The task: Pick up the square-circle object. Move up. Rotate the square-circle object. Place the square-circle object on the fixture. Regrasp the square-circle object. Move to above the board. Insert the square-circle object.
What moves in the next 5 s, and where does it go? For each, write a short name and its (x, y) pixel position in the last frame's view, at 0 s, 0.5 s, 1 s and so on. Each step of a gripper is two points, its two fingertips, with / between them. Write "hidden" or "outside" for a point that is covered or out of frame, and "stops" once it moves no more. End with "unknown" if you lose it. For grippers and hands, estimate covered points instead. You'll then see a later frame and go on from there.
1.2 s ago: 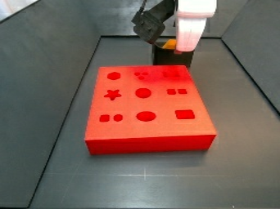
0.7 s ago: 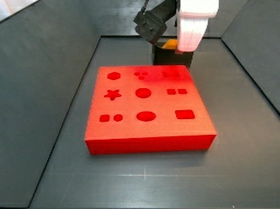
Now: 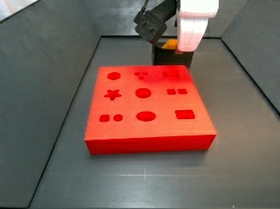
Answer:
orange two-pronged square-circle peg: (171, 46) (171, 46) (171, 46) (171, 46) (171, 43) (169, 33) (168, 20) (167, 3) (151, 1) (136, 2) (132, 3)
gripper: (180, 53)/(178, 30) (180, 53)/(178, 30) (180, 53)/(178, 30) (180, 53)/(178, 30) (180, 53)/(178, 30) (178, 36)/(178, 26) (175, 13)/(174, 3) outside outside outside outside

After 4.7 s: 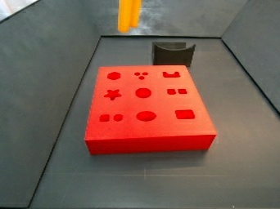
orange two-pronged square-circle peg: (130, 2) (133, 3) (139, 4) (134, 8) (132, 18) (131, 33) (128, 44) (110, 64) (103, 77) (104, 81) (106, 84)
gripper: outside outside outside outside outside (149, 13)/(133, 7) (142, 30)/(135, 22) (121, 56)/(119, 44) (109, 72)/(109, 60) (115, 72)/(114, 60) (113, 72)/(113, 59)

